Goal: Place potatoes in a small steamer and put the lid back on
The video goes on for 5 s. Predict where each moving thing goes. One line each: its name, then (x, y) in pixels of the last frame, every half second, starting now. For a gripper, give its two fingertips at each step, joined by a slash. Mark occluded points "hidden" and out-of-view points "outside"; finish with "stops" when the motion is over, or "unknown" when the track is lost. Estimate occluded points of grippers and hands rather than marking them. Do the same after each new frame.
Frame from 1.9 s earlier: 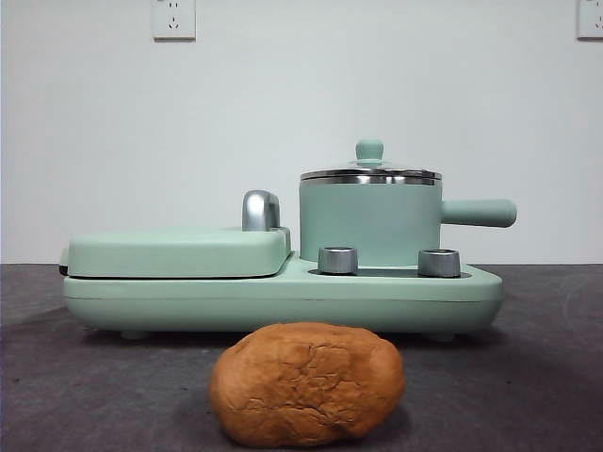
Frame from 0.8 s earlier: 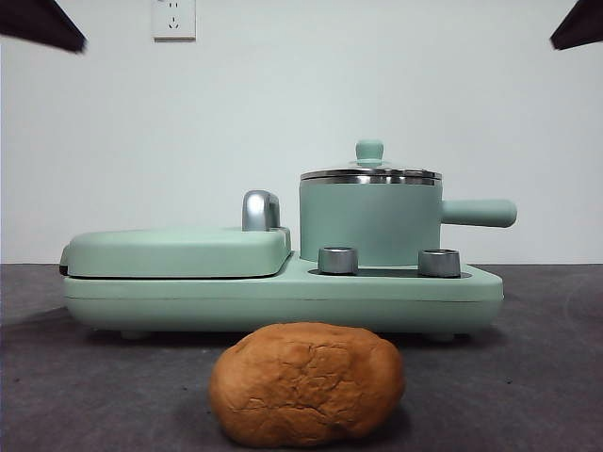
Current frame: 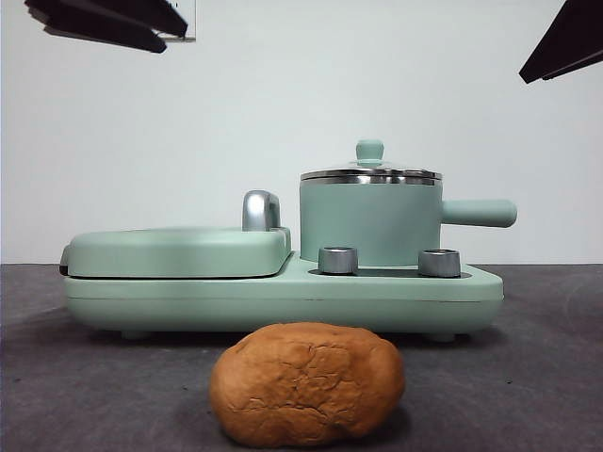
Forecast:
glass lid with green knob: (370, 167) (370, 167) (370, 167) (370, 167) (370, 167) (370, 167) (370, 166) (369, 164) (364, 146) (337, 74) (259, 25)
left gripper: (164, 49)/(186, 32) (213, 44)/(244, 27) (287, 81)/(321, 62) (352, 88)/(387, 69) (362, 129)/(395, 119) (359, 156)/(393, 151) (370, 160)/(391, 156) (381, 159)/(390, 154) (375, 139)/(384, 134) (358, 70)/(368, 64) outside

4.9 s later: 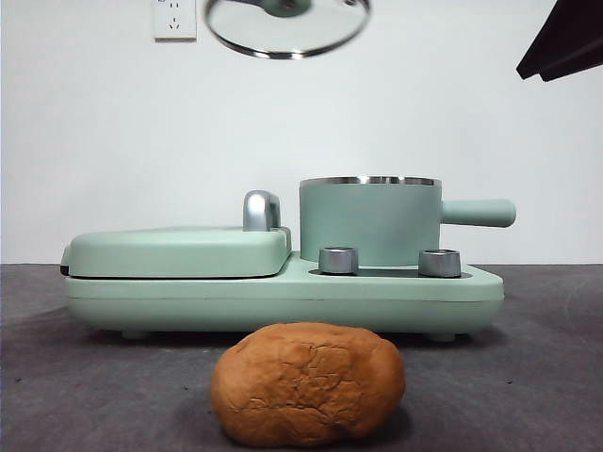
glass lid with green knob: (286, 18) (154, 52) (39, 40) (14, 40) (0, 40) (0, 42) (0, 42) (0, 42) (0, 39) stops
brown potato: (307, 384) (307, 384) (307, 384) (307, 384) (307, 384) (306, 386) (368, 247) (422, 105) (406, 109) (377, 164) hidden
left gripper: outside (162, 39)/(191, 30) (37, 19)/(64, 11) (14, 18)/(32, 10) (0, 18)/(13, 10) (0, 19)/(12, 12) (0, 20)/(11, 12) (0, 20)/(11, 12) (0, 16)/(14, 9) stops
right gripper: (520, 75)/(545, 79) (521, 78)/(546, 83) (491, 76)/(513, 83) (390, 192)/(420, 186) (322, 303)/(358, 285) (314, 381)/(351, 355) (374, 244)/(424, 228) (418, 94)/(472, 91) (400, 101)/(443, 99) (372, 163)/(405, 157) (360, 198)/(389, 191)

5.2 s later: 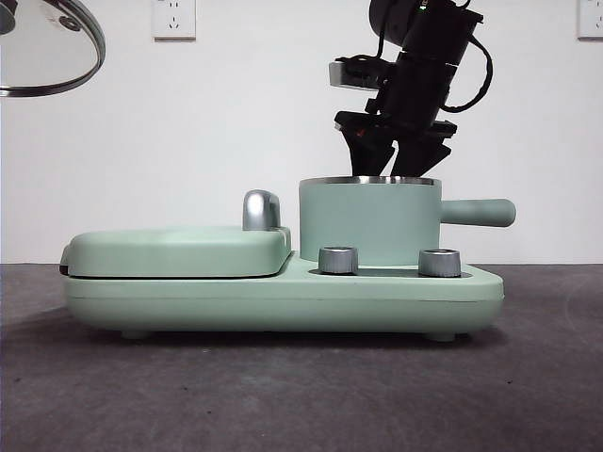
glass lid with green knob: (0, 36) (0, 36) (0, 40) (54, 54) (148, 81) (226, 110) (291, 132) (330, 146) (349, 155) (359, 158) (363, 161)
left gripper: (0, 13)/(16, 6) (0, 13)/(16, 6) (0, 18)/(17, 10) (51, 35)/(77, 30) (151, 59)/(174, 51) (235, 90)/(253, 82) (302, 116)/(316, 110) (342, 135)/(352, 129) (360, 146)/(370, 141) (370, 150)/(380, 145) (374, 152)/(383, 147)
right gripper: (359, 204)/(386, 198) (382, 112)/(423, 115) (483, 88)/(531, 92) (550, 49)/(601, 54) (558, 34)/(601, 40) (561, 29)/(601, 36) (564, 33)/(601, 39) (568, 37)/(601, 44) stops

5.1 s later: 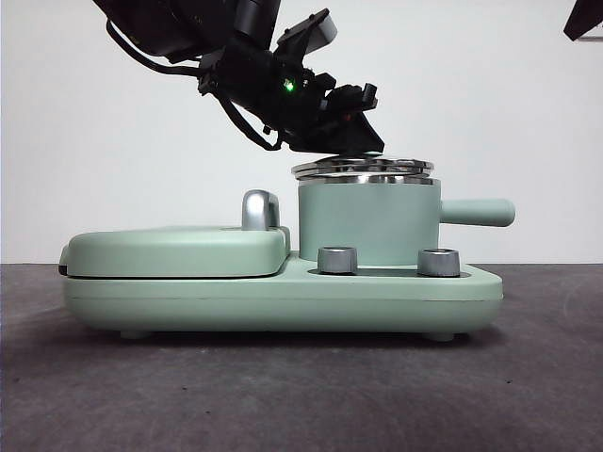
left gripper: (374, 153)/(383, 148) (375, 154)/(384, 149) (377, 155)/(386, 151) (383, 159)/(394, 153) (383, 159)/(394, 153) (383, 160)/(393, 154) (378, 160)/(393, 157) (348, 148)/(384, 143) (278, 90)/(314, 72) (153, 54)/(191, 30) (54, 66)/(97, 30)
right gripper: (569, 39)/(601, 45) (569, 39)/(601, 45) (572, 40)/(601, 47) (571, 43)/(601, 50) (571, 43)/(601, 50) (571, 43)/(601, 50) (571, 44)/(601, 50) (574, 46)/(601, 53) (577, 51)/(601, 57) (581, 54)/(601, 61) (581, 55)/(601, 61)

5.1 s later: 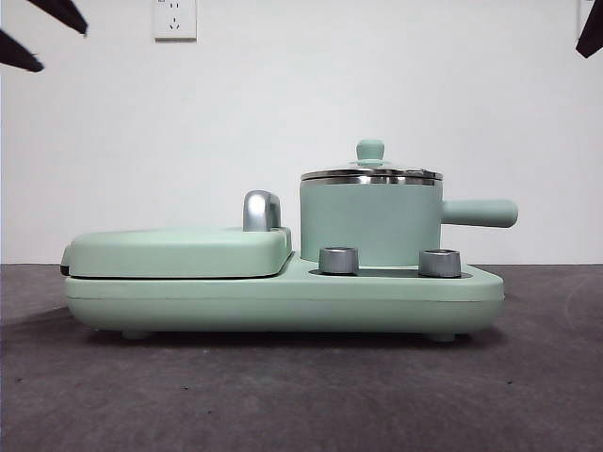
left gripper: (42, 69)/(86, 31) (28, 41)/(61, 9) (39, 37)/(48, 25) (31, 34)/(34, 28) (16, 30)/(20, 24) outside outside outside outside outside outside
right gripper: (581, 55)/(601, 61) (573, 47)/(601, 53) (581, 46)/(597, 52) (579, 41)/(590, 48) (579, 41)/(589, 48) (578, 40)/(588, 46) (572, 32)/(581, 39) (570, 30)/(579, 37) outside outside outside

